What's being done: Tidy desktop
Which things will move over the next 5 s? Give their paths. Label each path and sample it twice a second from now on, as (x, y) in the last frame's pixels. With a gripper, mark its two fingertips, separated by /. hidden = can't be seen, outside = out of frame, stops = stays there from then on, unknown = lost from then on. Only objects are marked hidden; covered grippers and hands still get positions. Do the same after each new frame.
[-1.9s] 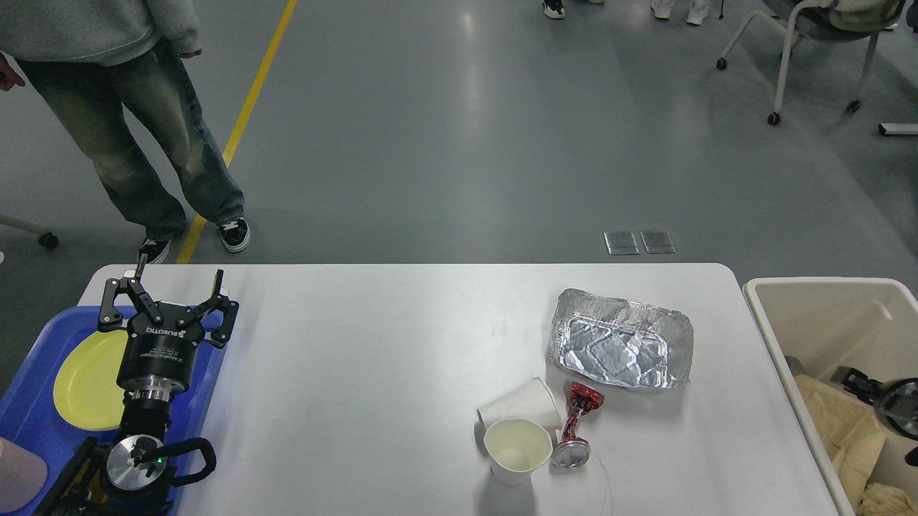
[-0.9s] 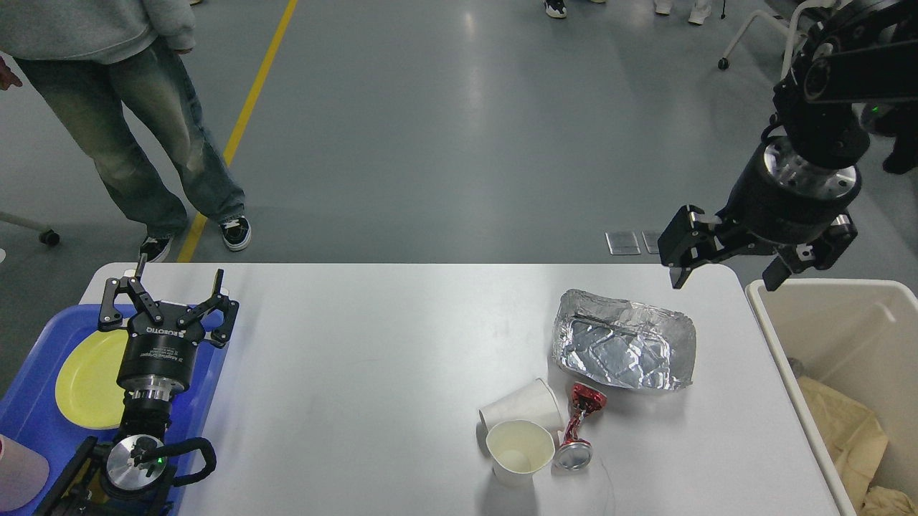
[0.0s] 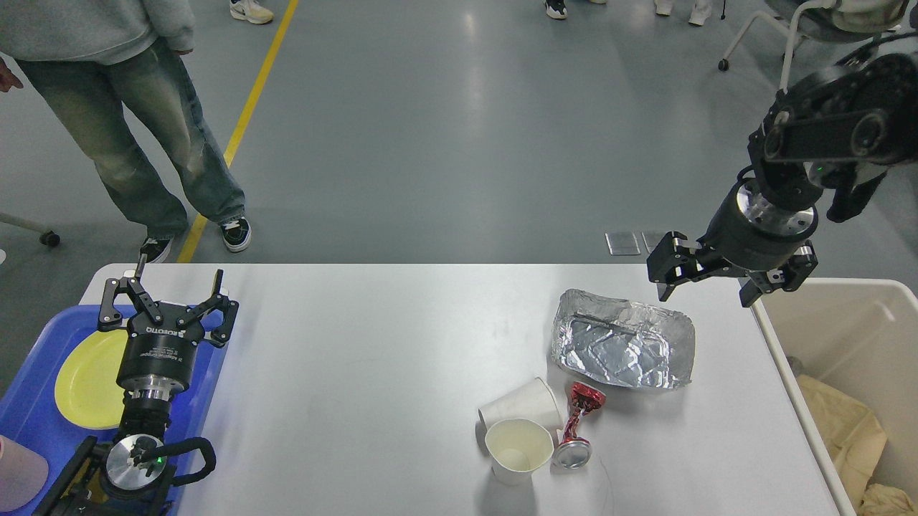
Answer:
aluminum foil tray: (621, 340) (621, 340) (621, 340) (621, 340) (621, 340) (609, 343) (599, 337) (604, 294) (619, 302) (644, 343) (775, 314)
crushed red can: (577, 424) (577, 424) (577, 424) (577, 424) (577, 424) (582, 467) (587, 506) stops
robot's right gripper: (666, 298)/(741, 302) (609, 328)/(656, 373) (625, 354)/(643, 407) (630, 363)/(640, 405) (628, 377)/(632, 395) (627, 388)/(627, 388) (626, 383)/(626, 383) (655, 324)/(655, 324) (692, 324)/(692, 324) (693, 330)/(693, 330) (845, 315)/(845, 315)

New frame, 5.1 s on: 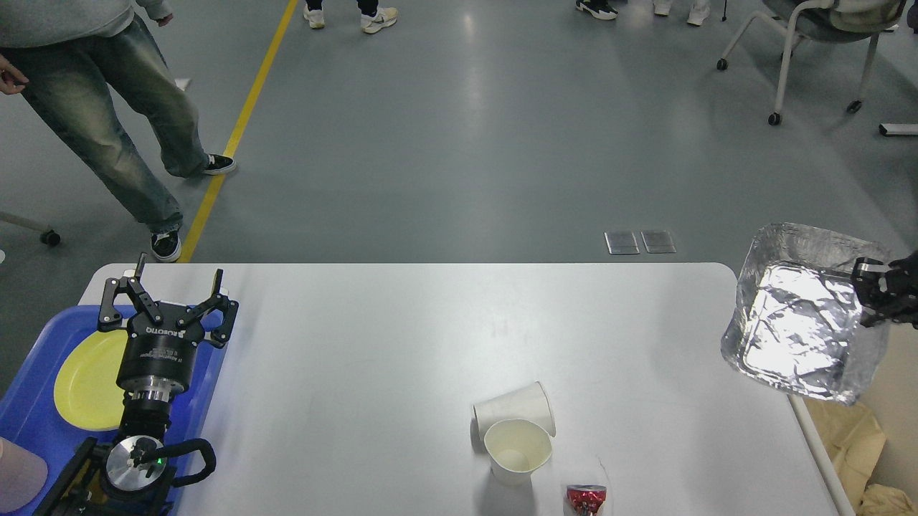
aluminum foil tray: (808, 312) (896, 361) (877, 405) (858, 419) (861, 429) stops
robot's right gripper: (875, 325)/(875, 325) outside outside (895, 430)/outside (889, 401)/outside (872, 358)/outside (749, 274)/(820, 287) (650, 321)/(733, 313) (643, 348)/(728, 336) (577, 396)/(651, 386) (530, 442)/(592, 438)

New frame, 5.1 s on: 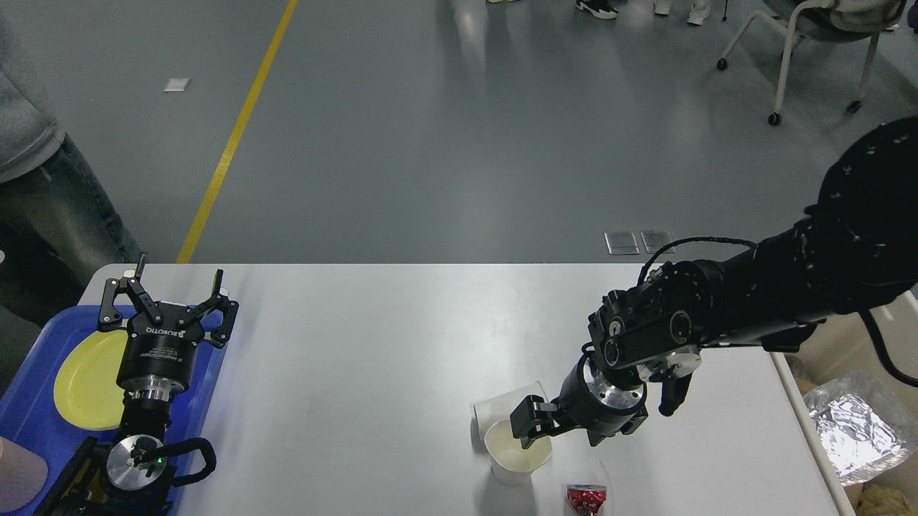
aluminum foil tray: (861, 429) (861, 429) (861, 429) (861, 429) (861, 429) (861, 429) (861, 429) (861, 429) (861, 429) (863, 433) (875, 460)
white paper cup: (518, 450) (518, 450) (534, 446) (563, 403) (609, 352) (695, 313) (831, 326) (865, 394) (869, 423) (864, 430) (855, 441)
robot's right gripper: (527, 445)/(588, 442) (532, 454)/(558, 454) (552, 459)/(552, 459) (570, 440)/(570, 440) (632, 360)/(632, 360) (735, 321)/(735, 321) (863, 341)/(863, 341) (895, 418)/(895, 418) (897, 441)/(897, 441) (873, 418)/outside (876, 406)/outside

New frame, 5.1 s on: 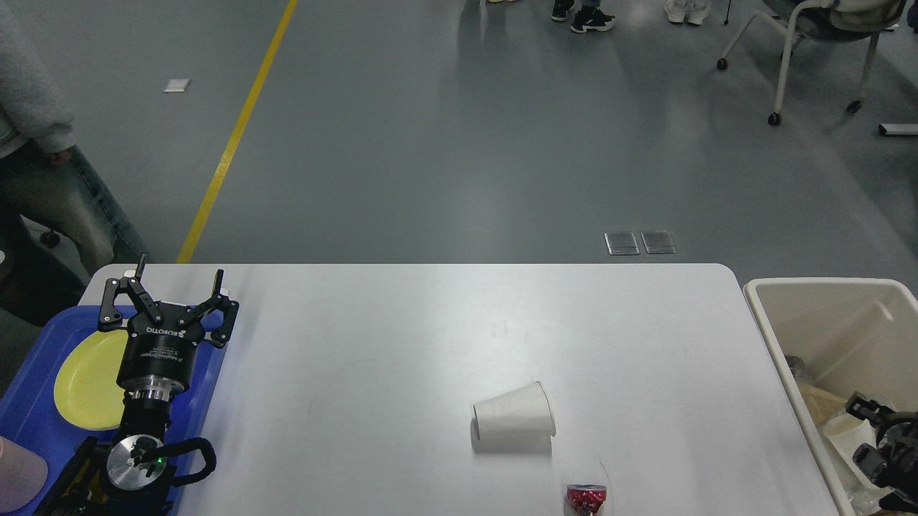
white paper cup: (853, 443) (875, 472) (876, 467) (873, 467) (876, 465) (875, 466) (875, 466) hidden hidden hidden hidden
robot's right gripper: (874, 404)/outside (869, 377)/outside (787, 330)/(860, 350) (685, 319)/(765, 323) (647, 329)/(731, 323) (580, 355)/(653, 345) (521, 413)/(555, 358) (477, 438)/(485, 377) (504, 444)/(505, 385) (525, 434)/(525, 376) (528, 428)/(529, 379)

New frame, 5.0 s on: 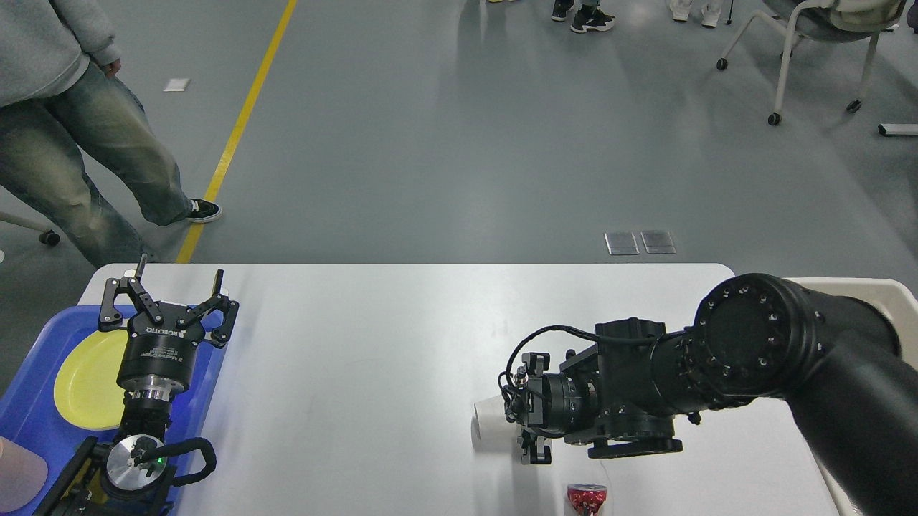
white paper cup: (515, 413) (508, 399) (531, 345) (583, 312) (688, 291) (773, 279) (891, 288) hidden (913, 418) (901, 429) hidden
robot's right gripper: (528, 430)/(528, 379) (532, 396)/(532, 392) (548, 362)/(548, 362) (608, 346)/(608, 346) (685, 335)/(685, 335) (783, 313)/(783, 313) (903, 351)/(903, 351) (900, 416)/(900, 416) (903, 445)/(903, 445) (886, 455)/(888, 456) (856, 430)/outside

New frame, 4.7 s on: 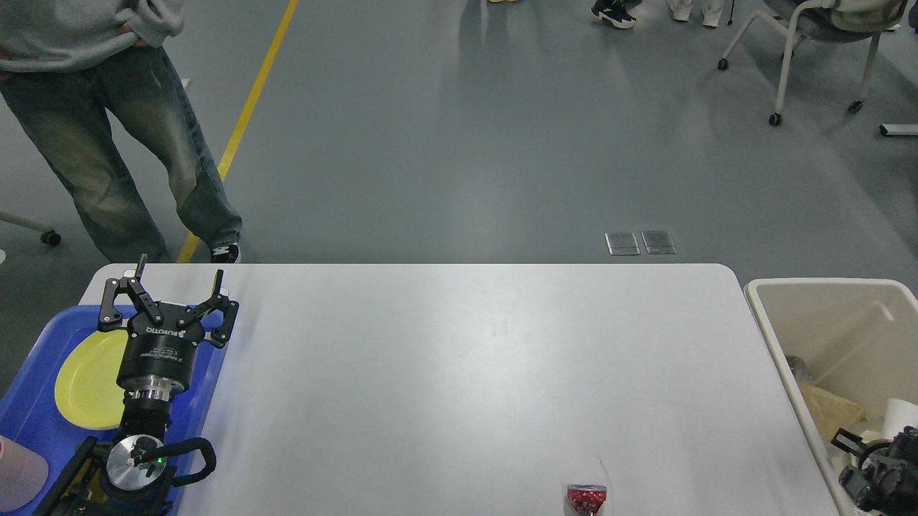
white paper cup: (895, 433) hidden hidden (848, 480) stops
robot's right gripper: (855, 434)/outside (857, 432)/outside (867, 389)/outside (798, 316)/(871, 335) (708, 282)/(792, 283) (687, 307)/(772, 303) (649, 387)/(723, 386) (585, 498)/(648, 500) outside outside outside

